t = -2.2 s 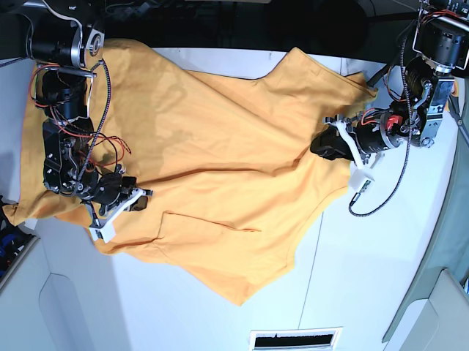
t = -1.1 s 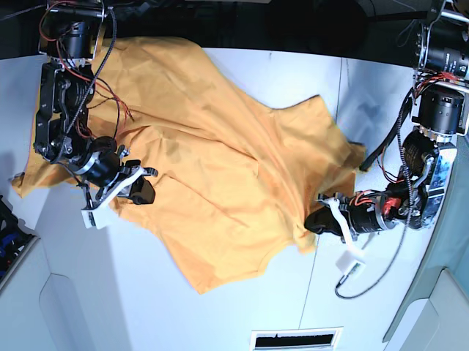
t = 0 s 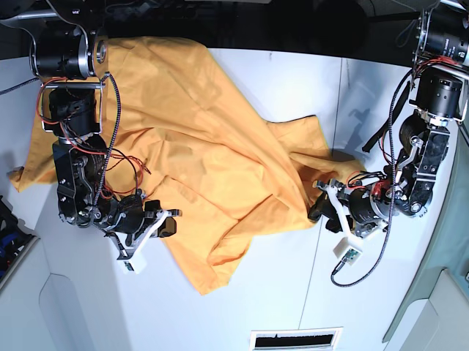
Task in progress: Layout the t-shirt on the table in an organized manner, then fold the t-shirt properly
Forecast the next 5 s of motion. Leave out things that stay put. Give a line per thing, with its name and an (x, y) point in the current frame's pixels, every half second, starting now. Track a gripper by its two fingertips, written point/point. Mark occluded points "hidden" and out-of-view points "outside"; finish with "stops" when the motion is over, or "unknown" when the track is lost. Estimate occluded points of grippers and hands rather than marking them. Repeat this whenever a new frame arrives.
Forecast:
orange t-shirt: (174, 148) (176, 148) (176, 148) (191, 157) (227, 154) (233, 154) (225, 157) (220, 167) (231, 176) stops
robot's left gripper: (323, 227)/(304, 215) (360, 246)/(340, 240) (224, 122)/(221, 118) (264, 151)/(262, 149) (298, 214)/(296, 213) (283, 241)/(275, 236) (266, 131)/(264, 129) (292, 161)/(291, 161) (298, 223)/(297, 222) (292, 243)/(288, 241) (323, 148)/(320, 145)
robot's right gripper: (174, 232)/(174, 232) (175, 221)/(175, 221) (170, 207)/(170, 207) (134, 195)/(134, 196) (147, 160)/(147, 160) (154, 184)/(147, 186) (157, 213)/(157, 213) (108, 191)/(108, 191) (138, 156)/(138, 156) (119, 197)/(118, 197) (115, 219)/(115, 219)

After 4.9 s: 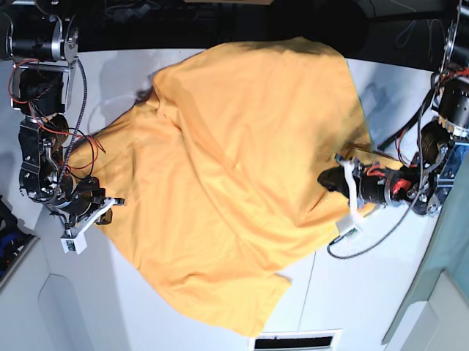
orange t-shirt: (233, 177) (234, 178) (234, 184) (233, 189) (233, 190) (233, 190) (232, 190) (228, 188) (220, 184) (217, 179) (217, 177)
robot's left gripper: (319, 182)/(315, 179) (340, 162)/(339, 161) (344, 208)/(342, 207) (324, 247)/(316, 242) (308, 213)/(300, 209) (309, 203)/(301, 198) (315, 204)/(306, 199) (314, 186)/(306, 181) stops
robot's right gripper: (113, 221)/(113, 221) (102, 195)/(102, 195) (96, 168)/(96, 168) (85, 194)/(72, 193) (117, 174)/(103, 176) (107, 175)/(106, 175) (102, 190)/(102, 190) (88, 163)/(87, 163) (80, 87)/(80, 87) (84, 54)/(84, 54) (94, 41)/(84, 44)

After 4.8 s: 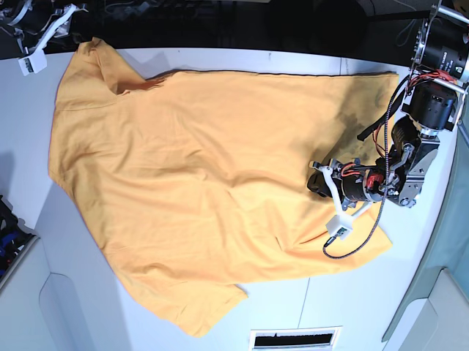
orange t-shirt: (217, 178) (216, 175) (216, 175) (216, 177) (213, 184) (210, 190) stops
robot's left gripper: (313, 183)/(305, 178) (322, 184)/(314, 179) (338, 192)/(330, 188) (337, 172)/(329, 168) (334, 189)/(325, 186) (335, 205)/(326, 202) (363, 189)/(350, 182) (396, 167)/(382, 164) (404, 151)/(389, 147) (407, 135)/(392, 131) (396, 125)/(382, 121)
robot's right gripper: (90, 40)/(80, 43) (88, 88)/(77, 91) (68, 154)/(57, 155) (66, 150)/(66, 150) (72, 165)/(72, 165) (69, 198)/(69, 198) (49, 163)/(49, 163) (54, 92)/(44, 88) (86, 89)/(76, 86) (112, 89)/(101, 86) (111, 85)/(107, 85)

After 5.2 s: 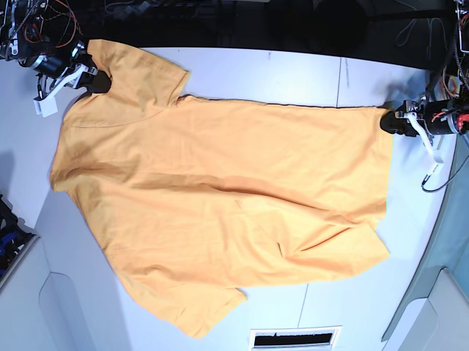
orange t-shirt: (210, 188) (210, 181) (211, 181) (214, 195) (220, 212) (220, 212) (220, 212) (220, 212) (220, 211) (218, 203) (212, 185)
robot's left gripper: (386, 123)/(377, 121) (391, 132)/(391, 131) (404, 137)/(403, 136) (401, 147)/(400, 147) (404, 186)/(403, 186) (390, 187)/(388, 187) (405, 193)/(390, 190) (398, 179)/(379, 178) (384, 178)/(375, 178) (372, 159)/(371, 158) (362, 112)/(361, 111)
robot's right gripper: (110, 84)/(109, 84) (112, 70)/(111, 70) (90, 64)/(89, 64) (74, 134)/(73, 134) (84, 191)/(83, 190) (97, 187)/(91, 187) (71, 193)/(60, 188) (57, 174)/(41, 161) (101, 174)/(83, 165) (83, 140)/(82, 139) (61, 103)/(59, 103)

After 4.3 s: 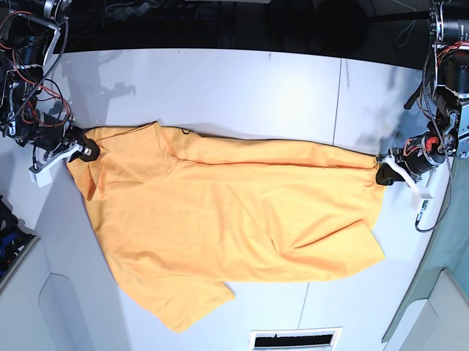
orange t-shirt: (220, 211) (214, 192) (208, 174) (204, 159) (204, 159) (205, 160) (205, 162) (203, 160) (203, 160) (203, 160) (201, 164)
robot's left gripper: (371, 172)/(369, 172) (367, 121)/(365, 120) (365, 113)/(353, 106) (400, 195)/(386, 192) (372, 201)/(359, 205) (353, 218)/(352, 218) (349, 274)/(335, 273) (354, 246)/(340, 244) (356, 224)/(343, 221) (356, 223)/(343, 220) (349, 193)/(340, 191)
robot's right gripper: (96, 156)/(95, 155) (70, 114)/(68, 114) (63, 107)/(57, 105) (61, 117)/(52, 116) (61, 107)/(52, 106) (61, 108)/(52, 106) (63, 110)/(54, 108) (40, 143)/(32, 140) (48, 224)/(33, 215) (78, 204)/(64, 195) (66, 215)/(65, 214)

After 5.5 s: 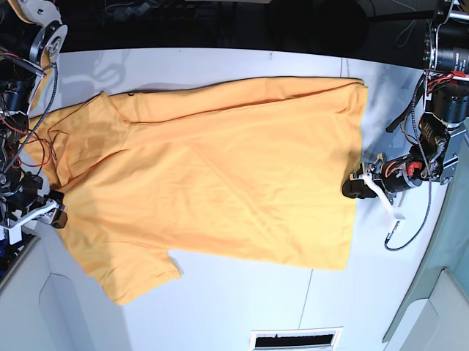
orange t-shirt: (199, 179) (199, 179) (199, 179) (196, 177) (188, 170) (189, 167) (190, 167) (190, 165) (189, 160) (189, 155) (188, 150)
robot's left gripper: (348, 187)/(339, 186) (347, 183)/(338, 181) (346, 181)/(338, 179) (347, 173)/(338, 171) (347, 172)/(338, 170) (359, 189)/(347, 185) (367, 206)/(350, 205) (342, 202)/(341, 202) (357, 186)/(356, 186) (360, 178)/(351, 174) (362, 198)/(350, 192)
robot's right gripper: (64, 230)/(45, 224) (44, 188)/(24, 178) (46, 172)/(39, 169) (34, 152)/(33, 151) (27, 132)/(20, 127) (23, 186)/(9, 175) (54, 196)/(40, 185) (60, 191)/(58, 191) (45, 167)/(44, 167) (50, 150)/(38, 147) (28, 216)/(14, 208)

